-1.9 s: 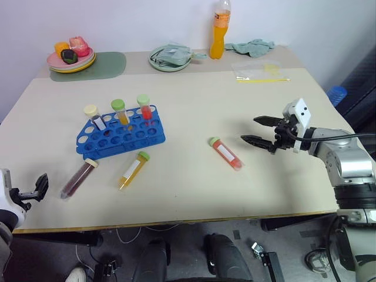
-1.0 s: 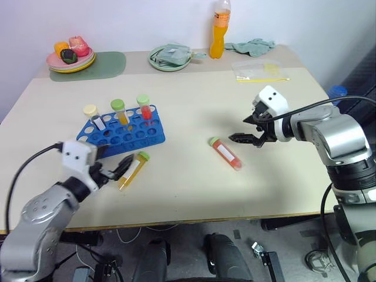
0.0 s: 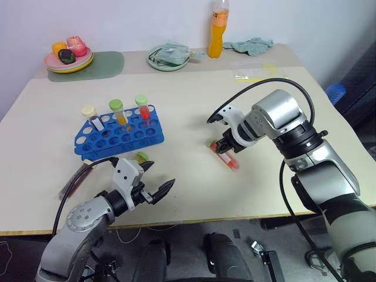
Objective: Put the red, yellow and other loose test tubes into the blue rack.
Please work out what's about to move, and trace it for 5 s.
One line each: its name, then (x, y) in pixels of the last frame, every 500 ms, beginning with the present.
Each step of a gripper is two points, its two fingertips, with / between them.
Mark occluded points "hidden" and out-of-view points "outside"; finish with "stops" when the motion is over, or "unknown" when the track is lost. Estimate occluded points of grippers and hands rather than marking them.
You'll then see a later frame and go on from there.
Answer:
red test tube with light green cap: (223, 155) (182, 122) (148, 112) (145, 113) (145, 115) (144, 116) (150, 123) stops
yellow test tube with green cap: (133, 171) (133, 171) (133, 171) (133, 171) (133, 171) (133, 171) (133, 171) (133, 171) (133, 171) (134, 171) (118, 139)
left gripper: (154, 162)/(175, 179) (137, 159)/(159, 174) (112, 151)/(137, 162) (110, 151)/(136, 162) (110, 152)/(136, 162) (109, 152)/(135, 162) (109, 153)/(135, 163) (104, 149)/(132, 154) (118, 154)/(137, 165) (132, 160)/(142, 167) (114, 131)/(126, 135)
right gripper: (216, 150)/(222, 144) (176, 121)/(183, 114) (141, 106)/(151, 102) (139, 108)/(149, 104) (139, 110)/(149, 105) (137, 112)/(147, 107) (134, 122)/(148, 107) (157, 136)/(168, 113) (188, 179)/(187, 149) (190, 186)/(188, 155) (185, 179)/(188, 149)

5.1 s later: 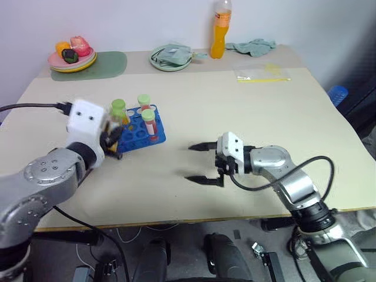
yellow test tube with green cap: (115, 130) (121, 113) (126, 118) (129, 123) (130, 129) (127, 130) stops
dark brown test tube with cream cap: (78, 179) (78, 179) (78, 179) (78, 179) (78, 179) (78, 179) (78, 179) (77, 179) (52, 111) (88, 123) (100, 126)
left gripper: (109, 123)/(122, 127) (114, 104)/(126, 104) (119, 109)/(131, 109) (120, 114)/(136, 115) (104, 120)/(128, 121) (53, 128)/(85, 130) (68, 162)/(88, 177) (71, 173)/(82, 180) (46, 114)/(64, 111) (82, 121)/(96, 118) (87, 127)/(105, 126)
right gripper: (184, 177)/(188, 148) (172, 164)/(183, 140) (173, 164)/(184, 141) (174, 164)/(185, 141) (174, 163)/(185, 140) (177, 163)/(187, 138) (173, 166)/(182, 139) (174, 167)/(183, 142) (172, 168)/(182, 142) (166, 168)/(175, 141) (171, 164)/(180, 139)

